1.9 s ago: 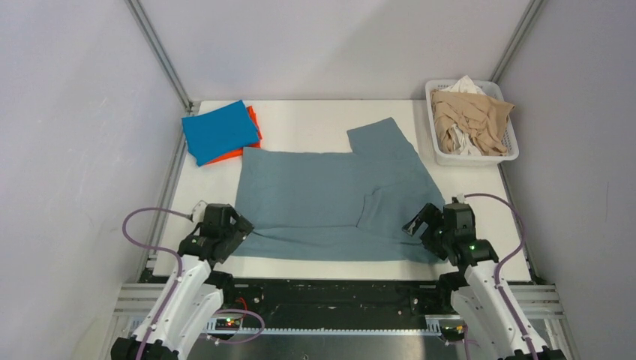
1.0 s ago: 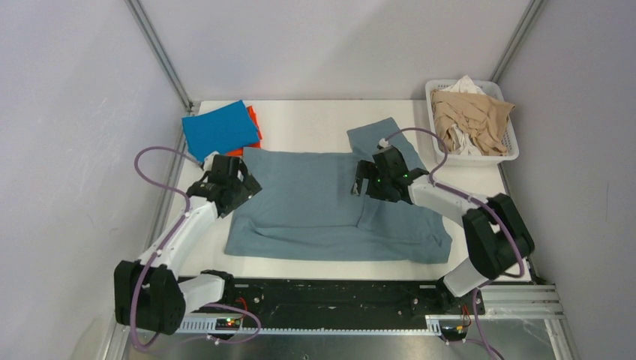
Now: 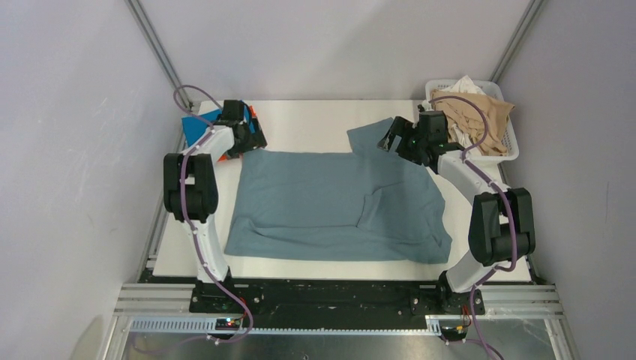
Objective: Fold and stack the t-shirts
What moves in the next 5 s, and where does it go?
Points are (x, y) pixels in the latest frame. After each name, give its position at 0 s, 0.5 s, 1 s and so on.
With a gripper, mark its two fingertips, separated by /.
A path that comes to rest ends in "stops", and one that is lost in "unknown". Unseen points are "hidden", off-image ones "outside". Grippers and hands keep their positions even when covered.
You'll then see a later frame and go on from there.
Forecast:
robot's left gripper: (239, 156)/(262, 147) (242, 156)/(263, 146) (243, 160)/(260, 149) (249, 158)/(257, 152) (255, 155)/(255, 155) (255, 155)/(255, 155) (255, 155)/(255, 155) (255, 155)/(255, 155) (255, 154)/(255, 154) (258, 152)/(258, 152) (262, 163)/(262, 163)
robot's right gripper: (379, 145)/(401, 154) (383, 141)/(405, 150) (384, 142)/(405, 152) (385, 141)/(407, 151) (383, 139)/(406, 148) (379, 107)/(403, 113) (381, 119)/(403, 125) (374, 124)/(396, 130) (379, 129)/(384, 130) (384, 128)/(384, 128) (377, 136)/(377, 136)

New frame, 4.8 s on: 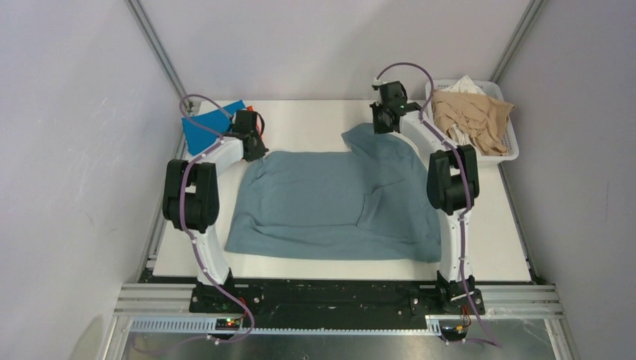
grey-blue t-shirt: (344, 202) (343, 211) (343, 219) (340, 223) (339, 224) (339, 224) (339, 224) (339, 225) (339, 226) (337, 214) (335, 201)
robot's left gripper: (261, 155)/(261, 155) (260, 175)/(260, 175) (248, 189)/(248, 189) (241, 187)/(241, 187) (229, 213)/(250, 199) (240, 195)/(263, 181) (251, 218)/(275, 206) (234, 227)/(257, 211) (253, 216)/(277, 204) (257, 224)/(280, 212) (276, 238)/(299, 230)
robot's right gripper: (378, 130)/(378, 130) (383, 160)/(383, 160) (407, 185)/(407, 185) (423, 196)/(423, 196) (423, 232)/(443, 235) (385, 210)/(415, 215) (373, 232)/(402, 236) (404, 240)/(430, 255) (391, 218)/(415, 233) (398, 202)/(420, 218) (358, 132)/(379, 143)

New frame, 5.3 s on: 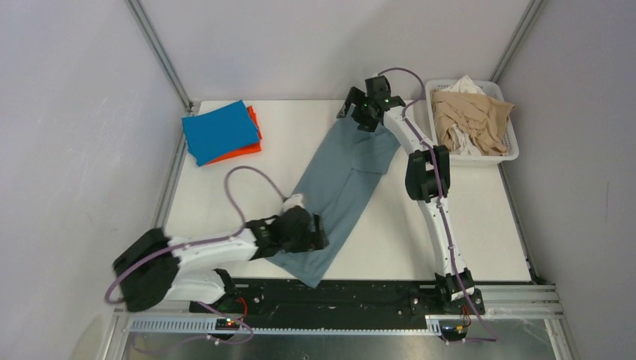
grey-blue t-shirt: (336, 198) (352, 208) (353, 207) (353, 205) (353, 205) (353, 205) (353, 206) (353, 212) (355, 207) (358, 187) (358, 181)
robot's left gripper: (302, 246)/(327, 243) (347, 269)/(373, 277) (317, 256)/(343, 265) (294, 272)/(316, 282) (316, 281)/(324, 286) (313, 282)/(323, 288) (315, 283)/(315, 283) (302, 282)/(302, 282) (320, 269)/(320, 269) (329, 208)/(329, 208) (327, 177)/(327, 177)
robot's right gripper: (339, 117)/(358, 127) (327, 116)/(345, 127) (369, 130)/(393, 140) (371, 256)/(396, 254) (359, 288)/(377, 283) (363, 294)/(377, 290) (375, 291)/(375, 291) (378, 298)/(378, 298) (373, 283)/(373, 283) (387, 227)/(387, 227) (393, 198)/(393, 198)

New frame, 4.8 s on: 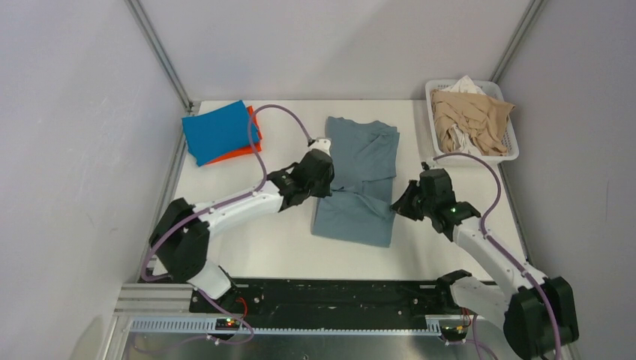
grey-blue t-shirt: (358, 182) (358, 177) (358, 177) (358, 177) (358, 177) (358, 177) (353, 196) (352, 212) (354, 199) (356, 187) (356, 182)
robot's left gripper: (327, 185)/(327, 185) (327, 169)/(327, 169) (312, 160)/(338, 162) (294, 190)/(320, 190) (309, 221)/(322, 220) (320, 221)/(320, 221) (316, 240)/(316, 240) (311, 264)/(311, 264) (319, 222)/(319, 222) (320, 170)/(320, 170) (327, 145)/(327, 145)
robot's right gripper: (392, 207)/(392, 207) (390, 190)/(390, 190) (384, 174)/(405, 187) (376, 208)/(399, 217) (377, 227)/(394, 237) (381, 231)/(387, 234) (385, 251)/(385, 251) (384, 282)/(384, 282) (389, 242)/(389, 242) (398, 194)/(398, 194) (399, 170)/(399, 170)

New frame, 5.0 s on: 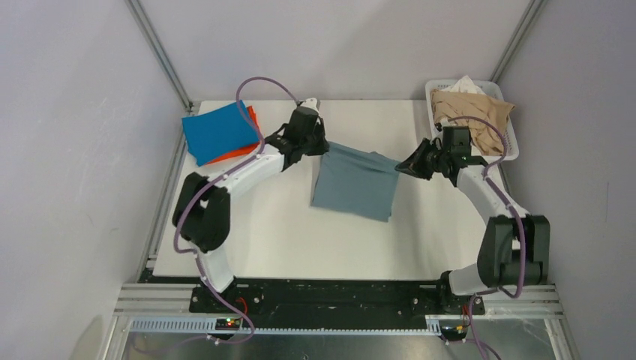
grey-blue t-shirt: (356, 182) (357, 180) (357, 179) (356, 180) (352, 186) (342, 211) (341, 214) (341, 214) (338, 208) (312, 170) (280, 137)
robot's left gripper: (327, 145)/(327, 145) (323, 148)/(331, 147) (325, 139)/(346, 134) (331, 153)/(351, 146) (321, 162)/(341, 154) (303, 186)/(326, 181) (290, 181)/(315, 180) (299, 198)/(321, 197) (321, 196)/(321, 196) (290, 151)/(290, 151) (262, 112)/(262, 112)
robot's right gripper: (399, 168)/(399, 168) (396, 156)/(402, 162) (376, 144)/(395, 157) (372, 147)/(388, 161) (363, 153)/(380, 166) (358, 179)/(380, 190) (411, 184)/(435, 198) (405, 204)/(429, 216) stops

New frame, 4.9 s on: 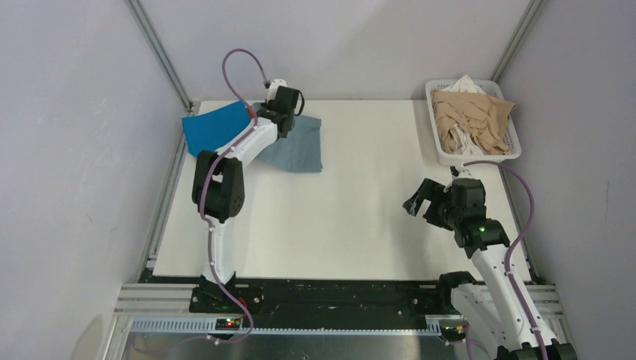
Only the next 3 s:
grey-blue t-shirt: (288, 141) (261, 126) (242, 111) (234, 108) (227, 117) (222, 128) (222, 128)
robot's left gripper: (271, 124)/(271, 124) (239, 100)/(239, 100) (234, 86)/(234, 86) (225, 80)/(225, 80) (206, 100)/(208, 100) (190, 118)/(215, 110) (241, 154)/(268, 147)

